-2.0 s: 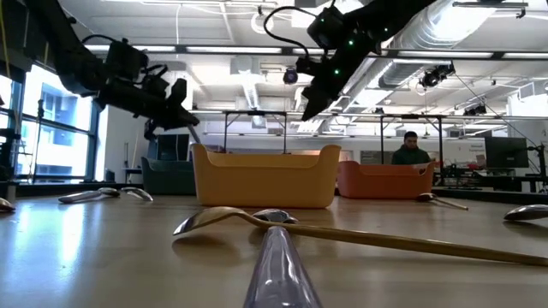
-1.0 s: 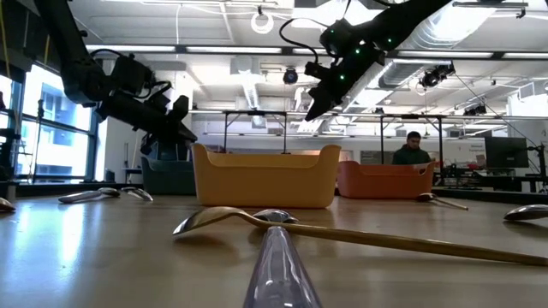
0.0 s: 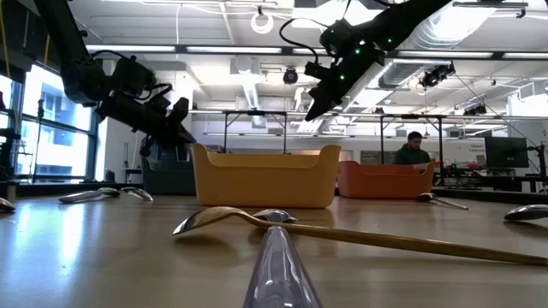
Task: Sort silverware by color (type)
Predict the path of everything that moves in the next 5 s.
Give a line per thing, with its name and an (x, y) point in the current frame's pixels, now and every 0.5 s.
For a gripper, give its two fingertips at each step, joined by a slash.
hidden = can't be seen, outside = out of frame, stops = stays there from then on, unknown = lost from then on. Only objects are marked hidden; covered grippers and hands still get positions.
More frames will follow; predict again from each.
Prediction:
long gold spoon: (361, 236) (361, 236) (361, 236) (361, 236) (361, 236) (361, 236) (361, 236) (361, 236) (361, 236) (361, 236) (349, 234)
robot's left gripper: (195, 143)/(196, 142) (194, 144)/(198, 141) (189, 125)/(195, 121) (193, 116)/(195, 115) (203, 115)/(203, 115) (207, 111)/(207, 111) (205, 111)/(205, 111) (210, 110)/(210, 110) (220, 100)/(220, 100) (224, 95)/(224, 95) (224, 94)/(224, 94)
robot's right gripper: (306, 120)/(306, 120) (306, 119)/(306, 119) (306, 119)/(306, 119) (293, 115)/(293, 115) (286, 120)/(286, 120) (321, 132)/(321, 132) (396, 153)/(396, 153) (383, 138)/(385, 139) (404, 123)/(400, 139) (341, 163)/(337, 167) (336, 260)/(336, 257)

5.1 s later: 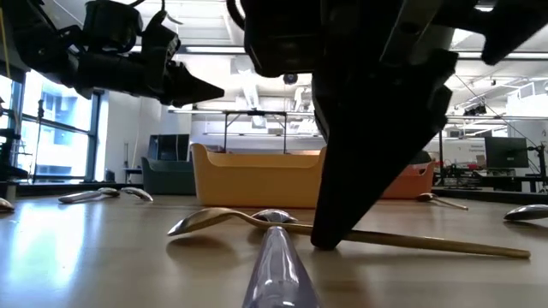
long gold spoon: (346, 234) (360, 151) (373, 68) (379, 115) (384, 163) hidden hidden hidden hidden hidden hidden
gray-handled spoon: (279, 261) (301, 260) (322, 258) stops
robot's left gripper: (224, 94)/(224, 94) (225, 94)/(225, 94) (225, 95)/(225, 95) (225, 93)/(225, 93) (223, 96)/(223, 96) (229, 92)/(229, 92) (226, 104)/(226, 104) (218, 130)/(218, 130) (175, 150)/(174, 150) (139, 167)/(131, 169) (117, 195)/(108, 197)
robot's right gripper: (339, 261)/(339, 261) (319, 120)/(319, 120) (365, 74)/(365, 74) (381, 141)/(381, 141) (373, 173)/(373, 173) (376, 183)/(376, 183) (372, 177)/(373, 177) (327, 125)/(327, 125) (351, 90)/(351, 90) (356, 67)/(356, 67) (356, 66)/(356, 66)

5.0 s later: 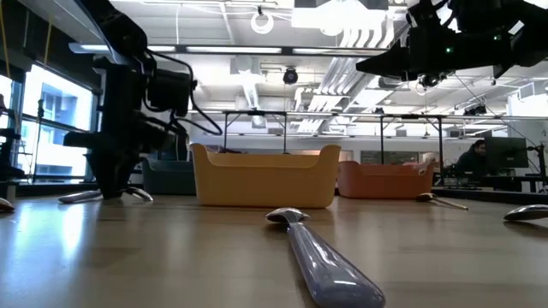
silver spoon: (129, 193) (140, 165) (191, 116) (247, 123) (272, 153) hidden hidden hidden hidden hidden hidden
robot's left gripper: (117, 195)/(108, 197) (130, 182)/(130, 182) (198, 104)/(198, 104) (256, 129)/(256, 129) (276, 166)/(276, 166) (280, 166)/(280, 166) (278, 164)/(277, 162) (273, 93)/(273, 92) (244, 79)/(244, 79) (216, 86)/(216, 86) (207, 93)/(207, 92)
robot's right gripper: (356, 66)/(356, 66) (356, 66)/(356, 66) (356, 66)/(356, 66) (356, 68)/(356, 68) (356, 70)/(356, 70) (356, 70)/(356, 70) (356, 71)/(356, 71) (356, 72)/(356, 72) (356, 74)/(356, 74) (363, 100)/(363, 100) (403, 138)/(403, 138)

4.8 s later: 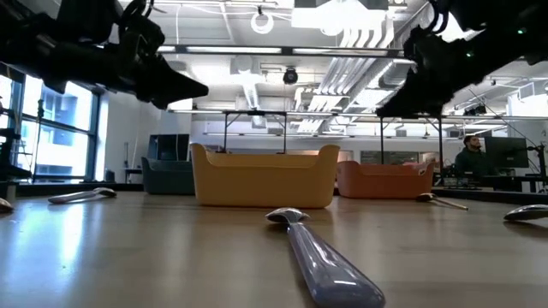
silver spoon: (539, 213) (539, 213) (538, 213) (536, 214) (485, 155) (384, 111) (280, 132) (267, 160) hidden hidden hidden
robot's left gripper: (208, 92)/(207, 92) (209, 85)/(209, 84) (210, 86)/(210, 86) (208, 81)/(207, 80) (209, 81)/(209, 80) (205, 64)/(205, 63) (196, 74)/(196, 73) (194, 90)/(194, 89) (193, 94)/(193, 93) (190, 103)/(190, 103) (184, 119)/(184, 119)
robot's right gripper: (377, 115)/(377, 115) (456, 147)/(456, 148) outside outside (539, 219)/(540, 219) (321, 93)/(321, 93) (264, 135)/(264, 135) (262, 173)/(262, 173) (260, 187)/(258, 187) (232, 153)/(232, 153) (247, 105)/(247, 105)

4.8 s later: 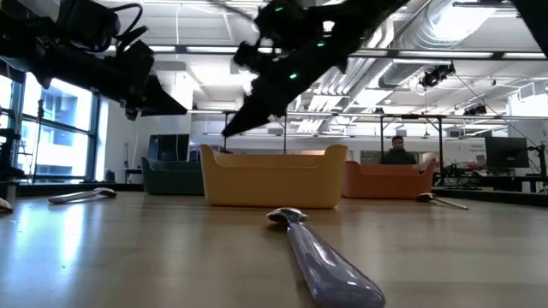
gray-handled spoon: (82, 196) (82, 196) (82, 196) (82, 196) (82, 196) (86, 194) (140, 145) (178, 135) (193, 164) hidden hidden
robot's left gripper: (187, 112)/(187, 112) (168, 128)/(168, 128) (134, 149)/(139, 147) (91, 169)/(102, 171) (90, 194)/(102, 195) (101, 197)/(102, 197) (164, 145)/(164, 145) (201, 128)/(201, 128) (198, 167)/(198, 167) (198, 177)/(198, 177) (201, 178)/(200, 178)
robot's right gripper: (224, 134)/(224, 134) (299, 69)/(299, 69) (355, 55)/(355, 55) (357, 51)/(357, 51) (357, 50)/(357, 50) (357, 50)/(357, 50) (356, 50)/(356, 50) (356, 44)/(356, 44) (356, 43)/(356, 43) (356, 47)/(356, 47) (357, 54)/(357, 54)

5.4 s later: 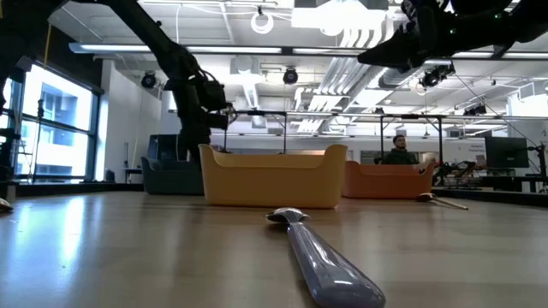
gold spoon: (441, 201) (441, 201) (441, 201) (441, 201) (430, 187) (397, 151) (378, 155) hidden hidden hidden hidden
robot's left gripper: (206, 167)/(205, 168) (216, 127)/(216, 127) (218, 63)/(219, 63) (217, 52)/(217, 51) (218, 47)/(218, 46) (217, 42)/(217, 41) (218, 42)/(217, 41) (217, 45)/(217, 44) (219, 103)/(220, 103) (208, 149)/(209, 149) (220, 155)/(220, 154)
robot's right gripper: (358, 59)/(358, 59) (378, 112)/(378, 112) (423, 164)/(431, 166) (428, 200)/(439, 200) (430, 202)/(431, 202) (384, 138)/(384, 138) (370, 162)/(370, 162) (365, 182)/(365, 182) (356, 143)/(356, 143) (355, 151)/(354, 151) (338, 156)/(338, 156)

